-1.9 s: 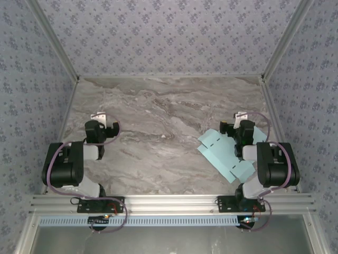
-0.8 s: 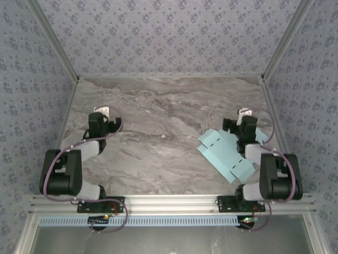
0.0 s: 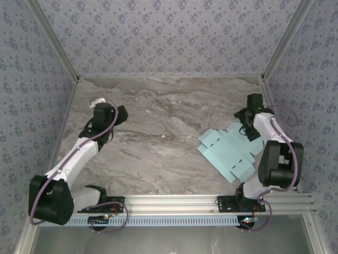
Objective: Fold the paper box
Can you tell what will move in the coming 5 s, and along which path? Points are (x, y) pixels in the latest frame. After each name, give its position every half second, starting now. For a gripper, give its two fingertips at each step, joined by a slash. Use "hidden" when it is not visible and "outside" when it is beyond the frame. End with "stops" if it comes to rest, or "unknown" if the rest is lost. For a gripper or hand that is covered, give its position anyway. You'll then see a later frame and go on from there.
light blue paper box blank: (233, 149) (233, 149) (233, 149) (224, 145) (203, 134) (182, 123) (174, 119) (174, 119) (173, 120) (169, 122) (165, 124)
robot's left gripper: (103, 117)/(121, 109) (115, 122)/(133, 117) (126, 123)/(142, 119) (132, 122)/(149, 120) (128, 121)/(146, 118) (130, 125)/(147, 122) (140, 120)/(156, 118) (153, 122)/(167, 120) (162, 130)/(175, 126) (154, 138)/(168, 134) (143, 137)/(160, 136)
robot's right gripper: (239, 119)/(249, 135) (205, 116)/(220, 123) (214, 130)/(231, 137) (237, 137)/(248, 153) (191, 114)/(205, 121) (196, 104)/(209, 110) (191, 114)/(202, 120) (192, 98)/(202, 104) (190, 88)/(199, 93) (182, 97)/(189, 103) (184, 100)/(189, 107)

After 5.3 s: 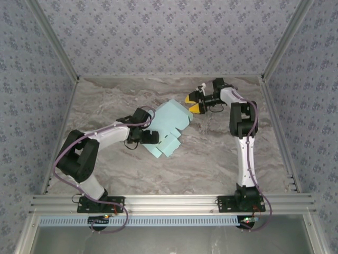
robot's left gripper: (138, 140)/(155, 140) (131, 140)/(149, 140) stops
robot's right gripper: (185, 101)/(189, 110) (183, 107)/(190, 114) (178, 110)/(188, 116) (175, 109)/(183, 116) (181, 108)/(188, 115) (180, 108)/(187, 115) (176, 109)/(185, 114) (175, 109)/(181, 113) (176, 109)/(181, 113) (179, 111)/(182, 113) (181, 112)/(182, 113)

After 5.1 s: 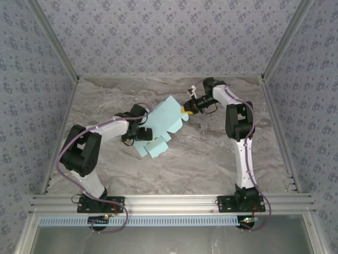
light blue paper box blank: (158, 125) (157, 117) (158, 103) (170, 95) (176, 118) (177, 125) (177, 126) (175, 128) (176, 134) (180, 131) (181, 131)
robot's left gripper: (130, 139)/(148, 138) (124, 114)/(143, 111) (106, 113)/(125, 106) (107, 116)/(124, 107) (118, 123)/(133, 114) (132, 119)/(148, 114) (143, 111)/(157, 109) (153, 112)/(155, 112) (153, 118)/(153, 118) (155, 116)/(155, 116) (155, 115)/(155, 115)
robot's right gripper: (181, 112)/(182, 112) (183, 105)/(183, 105) (175, 93)/(175, 92) (179, 96)/(179, 95) (181, 137)/(182, 132) (202, 105)/(217, 101) (203, 122)/(212, 125) (201, 113)/(210, 116) (168, 114)/(181, 117) (155, 126)/(170, 126) (161, 128)/(174, 128)

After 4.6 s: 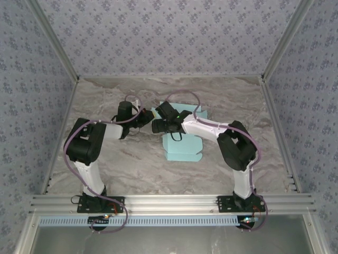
light blue paper box blank: (181, 130) (181, 131) (182, 133) (183, 134) (185, 133) (186, 132) (189, 132) (186, 123) (183, 116) stops
robot's left gripper: (155, 115)/(155, 115) (156, 116)/(156, 116) (155, 118)/(155, 118) (157, 119)/(157, 119) (160, 117)/(160, 117) (160, 117)/(160, 117) (158, 118)/(160, 118) (146, 116)/(153, 116) (136, 121)/(145, 121) (138, 108)/(153, 112) (141, 109)/(156, 112)
robot's right gripper: (156, 128)/(171, 127) (165, 128)/(176, 128) (169, 128)/(179, 129) (171, 114)/(180, 123) (180, 101)/(186, 116) (182, 105)/(185, 115) (181, 110)/(182, 112) (177, 104)/(177, 105) (169, 98)/(169, 99) (168, 104)/(168, 105) (168, 104)/(168, 105)

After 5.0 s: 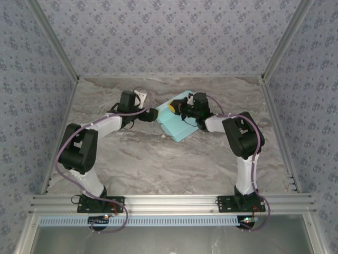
robot's left gripper: (141, 109)/(156, 113) (148, 113)/(162, 117) (144, 125)/(158, 130) (127, 121)/(144, 121) (147, 121)/(160, 127) (146, 123)/(159, 132) (141, 116)/(152, 121) (155, 120)/(160, 123) (159, 122)/(163, 125) (160, 121)/(164, 123) (158, 120)/(163, 122)

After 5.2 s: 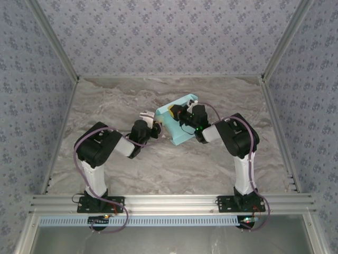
light blue paper box blank: (181, 118) (178, 119) (176, 120) (174, 121) (173, 118) (174, 116) (176, 117) (176, 117) (176, 117) (177, 118) (180, 122)
robot's left gripper: (155, 121)/(160, 122) (154, 121)/(159, 123) (152, 123)/(156, 124) (148, 123)/(152, 125) (149, 117)/(152, 119) (149, 117)/(155, 119) (134, 111)/(144, 108) (141, 114)/(154, 105) (147, 117)/(157, 113) (149, 120)/(155, 119) (153, 118)/(159, 118)
robot's right gripper: (168, 108)/(168, 108) (166, 110)/(166, 110) (164, 111)/(164, 112) (161, 113)/(161, 113) (159, 121)/(161, 124) (163, 121)/(165, 124) (165, 100)/(172, 107) (170, 96)/(176, 105) (174, 94)/(179, 103) (169, 93)/(173, 104) (165, 93)/(170, 104)

